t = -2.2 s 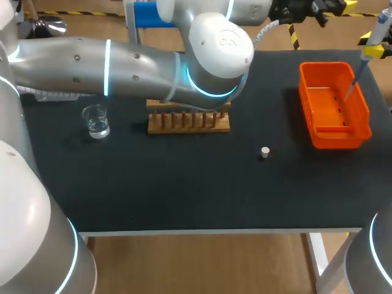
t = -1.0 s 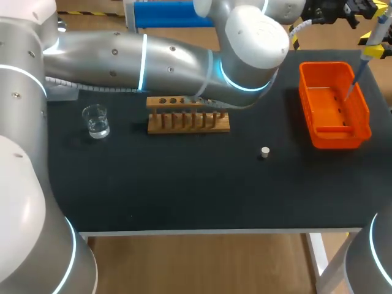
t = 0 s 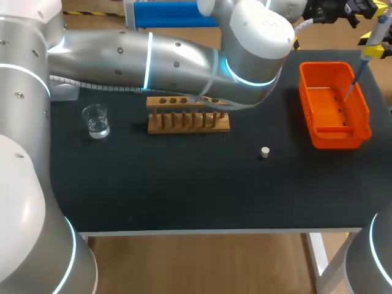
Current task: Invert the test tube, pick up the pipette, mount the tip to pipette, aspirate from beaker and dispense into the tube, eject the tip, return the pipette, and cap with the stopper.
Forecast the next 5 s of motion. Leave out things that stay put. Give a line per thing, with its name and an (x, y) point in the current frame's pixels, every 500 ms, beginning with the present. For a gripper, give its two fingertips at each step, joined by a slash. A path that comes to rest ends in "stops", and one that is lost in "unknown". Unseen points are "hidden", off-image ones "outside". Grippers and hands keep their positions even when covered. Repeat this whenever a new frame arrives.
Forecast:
clear pipette tip: (349, 92) (349, 92) (348, 94) (340, 102) (323, 118) hidden hidden hidden hidden hidden hidden
robot's left gripper: (388, 6)/(388, 6) (387, 7)/(387, 7) (386, 12)/(386, 12) (386, 14)/(386, 14) (384, 19)/(384, 19) (384, 10)/(386, 12) outside/(390, 9) outside/(375, 6) outside/(350, 9) (310, 5)/(322, 29) (277, 35)/(289, 60)

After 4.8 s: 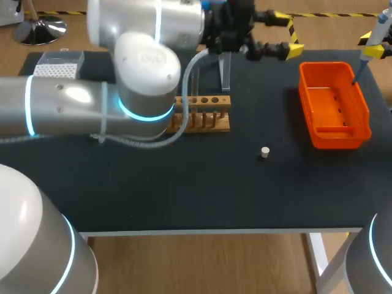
white and blue pipette: (375, 40) (375, 40) (375, 40) (375, 40) (375, 40) (375, 40) (375, 41) (370, 44) (352, 54) (326, 65) (297, 72)
robot's left gripper: (290, 23)/(302, 47) (261, 51)/(272, 76) (240, 51)/(249, 76) (236, 53)/(243, 78) stops
robot's right gripper: (362, 49)/(358, 43) (362, 49)/(358, 43) (362, 49)/(358, 43) (362, 49)/(358, 43) (362, 49)/(358, 43) (362, 49)/(358, 43) (362, 49)/(358, 43) (360, 52)/(355, 45) (341, 63)/(336, 56) (313, 78)/(309, 71) (281, 84)/(278, 77)

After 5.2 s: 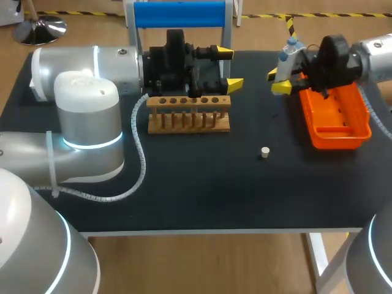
white and blue pipette: (285, 74) (262, 78) (247, 78) (236, 78) (234, 78) stops
robot's left gripper: (234, 55)/(243, 79) (234, 55)/(243, 79) (234, 55)/(243, 79) (234, 55)/(243, 79) (235, 58)/(242, 76) (237, 63)/(240, 70) stops
robot's right gripper: (270, 86)/(267, 79) (248, 91)/(244, 83) (231, 90)/(228, 82) (221, 89)/(218, 82) (218, 89)/(216, 81) (216, 89)/(214, 81) (219, 98)/(214, 77) (246, 92)/(239, 67) (254, 73)/(251, 49) (232, 50)/(234, 29) (221, 41)/(224, 22)

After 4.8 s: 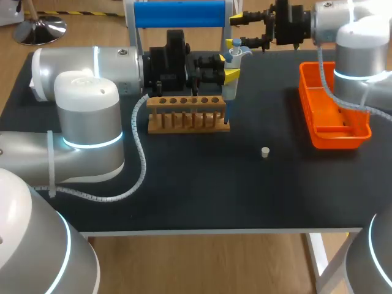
white and blue pipette: (232, 78) (232, 78) (232, 78) (232, 78) (232, 78) (230, 78) (218, 77) (183, 73) (158, 63) (133, 53) (119, 43)
robot's left gripper: (237, 63)/(240, 70) (238, 63)/(240, 70) (238, 63)/(240, 70) (238, 63)/(240, 70) (238, 63)/(240, 70) (238, 63)/(240, 70) (226, 63)/(229, 69) (182, 59)/(187, 64) (146, 49)/(151, 54) (123, 36)/(129, 40) (118, 23)/(124, 26)
robot's right gripper: (224, 42)/(227, 23) (215, 38)/(220, 19) (210, 31)/(216, 13) (211, 33)/(217, 14) stops

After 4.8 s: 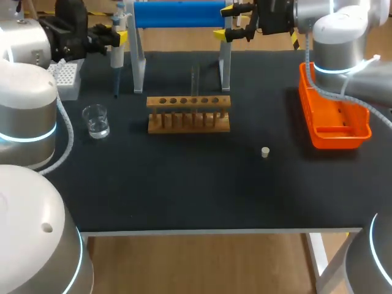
white and blue pipette: (118, 47) (121, 39) (120, 36) (119, 34) (123, 31) (129, 28) (134, 25) (140, 23) (147, 21) hidden hidden
robot's left gripper: (119, 29)/(125, 33) (122, 20)/(128, 23) (122, 20)/(129, 23) (119, 17)/(126, 20) (122, 12)/(129, 15) (126, 10)/(133, 11) (130, 7)/(138, 8) (137, 6)/(144, 6) (142, 6)/(150, 6) (145, 8)/(153, 8) (145, 9)/(152, 9)

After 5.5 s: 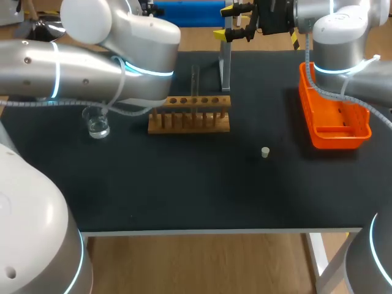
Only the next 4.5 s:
robot's left gripper: (146, 10)/(153, 10) (146, 12)/(154, 12) (146, 13)/(154, 13) (146, 14)/(154, 14) (146, 15)/(154, 15) (136, 14)/(163, 12) (135, 1)/(164, 0) outside (144, 1)/(167, 15) (155, 5)/(168, 27)

